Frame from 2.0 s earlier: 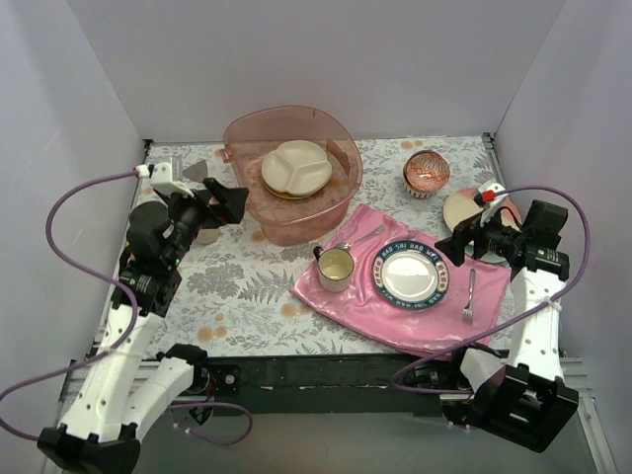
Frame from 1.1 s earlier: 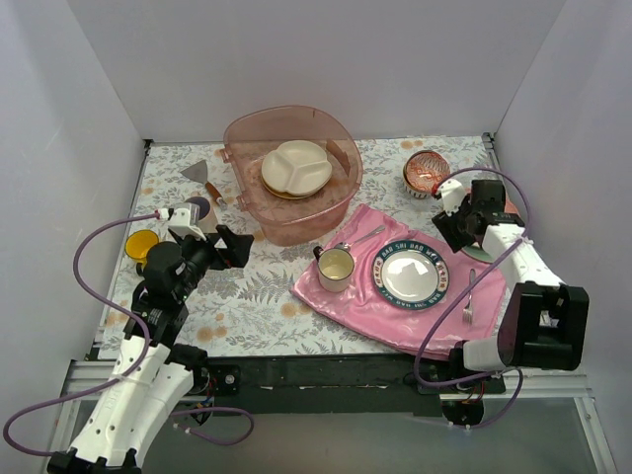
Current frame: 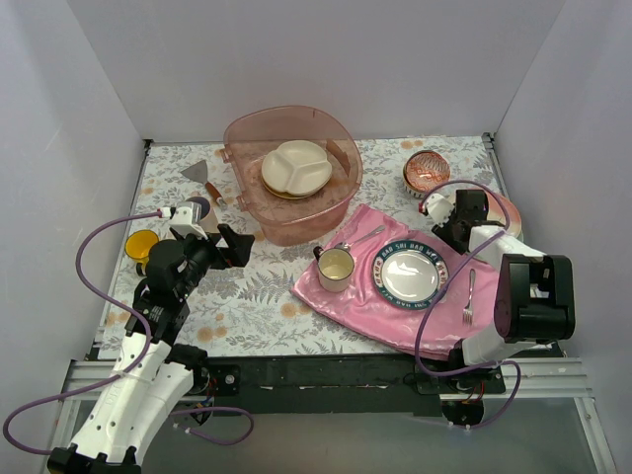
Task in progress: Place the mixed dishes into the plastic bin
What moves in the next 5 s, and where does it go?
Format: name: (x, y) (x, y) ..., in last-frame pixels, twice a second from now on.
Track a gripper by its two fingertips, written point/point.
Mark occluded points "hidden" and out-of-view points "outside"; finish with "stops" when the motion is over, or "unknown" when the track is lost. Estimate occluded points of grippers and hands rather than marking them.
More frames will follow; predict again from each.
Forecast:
pink and cream plate: (482, 216) (482, 216) (483, 219) (486, 219) (489, 217) (491, 216) (493, 214) (486, 214) (470, 214) (444, 216) (415, 221)
robot's left gripper: (220, 234)/(252, 235) (220, 234)/(253, 235) (220, 235)/(253, 235) (220, 235)/(253, 235) (220, 235)/(253, 235) (220, 235)/(253, 235) (220, 235)/(253, 235) (222, 235)/(254, 235) (262, 249)/(280, 241) (298, 260)/(306, 241) (334, 256)/(349, 235)
robot's right gripper: (461, 243)/(471, 231) (465, 244)/(472, 233) (468, 243)/(473, 236) (473, 237)/(476, 232) (477, 233)/(479, 229) (479, 229)/(482, 225) (482, 221)/(485, 218) (480, 224)/(483, 220) (471, 230)/(474, 226) (450, 236)/(452, 232) (427, 238)/(429, 234)

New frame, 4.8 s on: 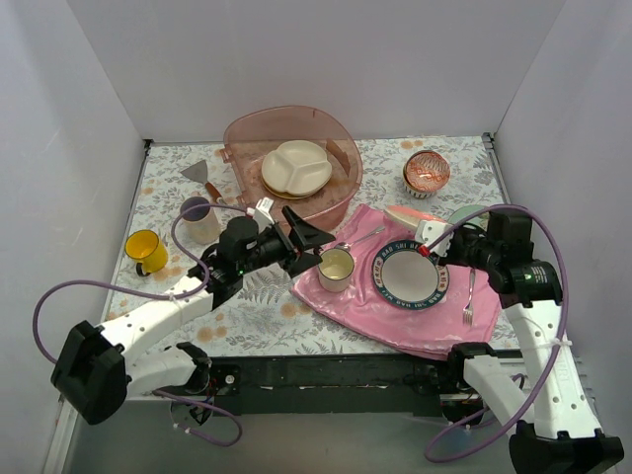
pink and cream plate: (420, 219) (409, 224) (407, 232) (404, 234) (404, 229) (406, 230) (384, 241) (354, 221) (328, 200) (302, 180) (292, 159)
robot's left gripper: (321, 258)/(334, 236) (344, 254)/(361, 232) (353, 243)/(371, 221) (367, 241)/(384, 221) (377, 230)/(381, 225) (381, 224)/(383, 222) (359, 233)/(361, 231) (325, 213)/(326, 211) (301, 201)/(302, 198) (276, 172)/(276, 169) (266, 150)/(266, 147)
robot's right gripper: (435, 237)/(436, 233) (423, 241)/(424, 236) (420, 247)/(421, 242) (416, 249)/(417, 244) (415, 257)/(415, 252) (412, 271)/(412, 267) (407, 287)/(411, 250) (402, 274)/(418, 235) (408, 236)/(433, 214) (427, 232)/(445, 222) (427, 240)/(443, 227)

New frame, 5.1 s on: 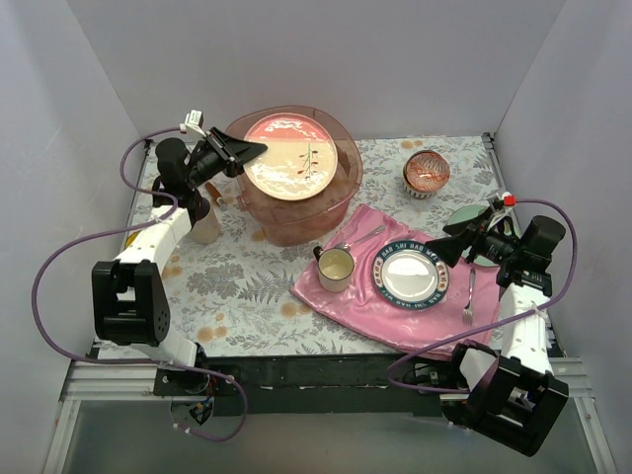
robot's left gripper: (265, 148)/(266, 146) (266, 144)/(266, 141) (266, 145)/(267, 141) (271, 147)/(273, 143) (281, 154)/(283, 150) (279, 152)/(282, 146) (273, 158)/(281, 148) (269, 165)/(280, 155) (265, 166)/(278, 156) (263, 166)/(278, 156) (260, 167)/(277, 156)

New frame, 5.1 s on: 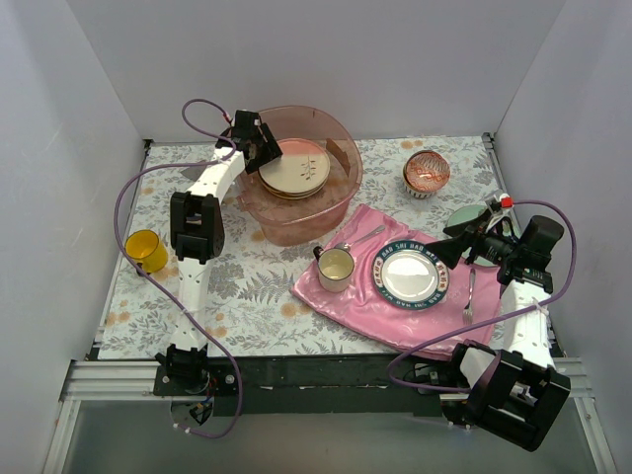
robot's left gripper: (259, 167)/(277, 156) (258, 167)/(277, 156) (254, 165)/(274, 155) (247, 150)/(269, 140) (235, 133)/(267, 120) (218, 193)/(251, 186) (226, 232)/(257, 232) stops
robot's right gripper: (427, 243)/(444, 228) (427, 242)/(444, 228) (428, 242)/(445, 229) (428, 242)/(445, 229) (431, 243)/(450, 227) (437, 247)/(460, 228) (445, 251)/(468, 228) (453, 250)/(472, 233) (447, 242)/(461, 230) (449, 240)/(461, 229) (454, 244)/(465, 233)

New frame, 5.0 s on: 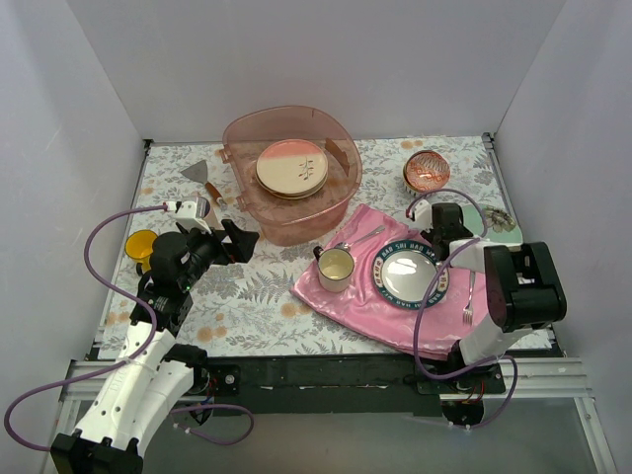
green flower plate: (486, 232) (486, 231) (478, 229) (465, 226) (451, 223) (437, 224) (423, 227) (420, 233) (414, 236) (413, 235) (396, 240)
robot's left gripper: (226, 232)/(257, 233) (226, 231)/(257, 233) (229, 233)/(260, 234) (253, 241)/(275, 240) (302, 255)/(313, 236) (354, 256)/(373, 234) (362, 260)/(383, 240) (362, 253)/(379, 235) (370, 250)/(384, 235) (381, 242)/(382, 240) (362, 250)/(363, 249)
robot's right gripper: (455, 243)/(465, 233) (465, 240)/(465, 240) (466, 235)/(466, 235) (464, 245)/(464, 245) (450, 246)/(450, 246) (435, 249)/(435, 249) (429, 255)/(429, 255) (428, 260)/(428, 260) (423, 263)/(423, 263) (421, 264)/(421, 264) (416, 279)/(417, 254)

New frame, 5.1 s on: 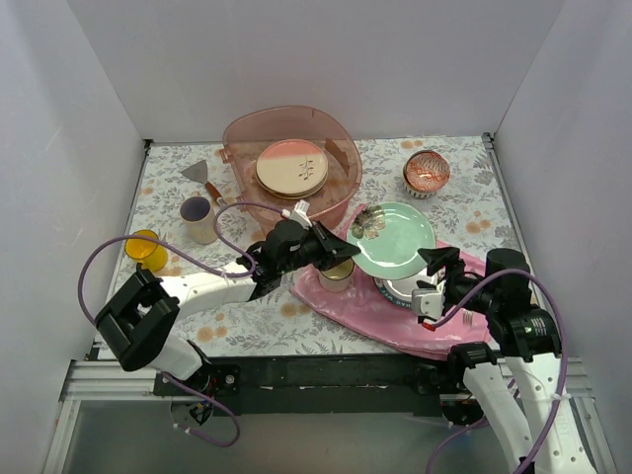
green flower plate: (391, 241) (365, 212) (345, 196) (319, 163) (312, 154) (305, 144) (303, 147) (299, 152) stops
robot's left gripper: (358, 249)/(359, 248) (333, 227)/(334, 225) (314, 210)/(314, 208) (289, 179)/(290, 178) (281, 159)/(282, 157) (281, 157)/(282, 155) (279, 158)/(281, 157) (277, 162)/(279, 160) (276, 161)/(278, 159) (275, 161)/(281, 153) (271, 166)/(282, 153)
robot's right gripper: (416, 281)/(417, 251) (413, 276)/(429, 242) (411, 254)/(439, 236) (421, 252)/(444, 244) stops

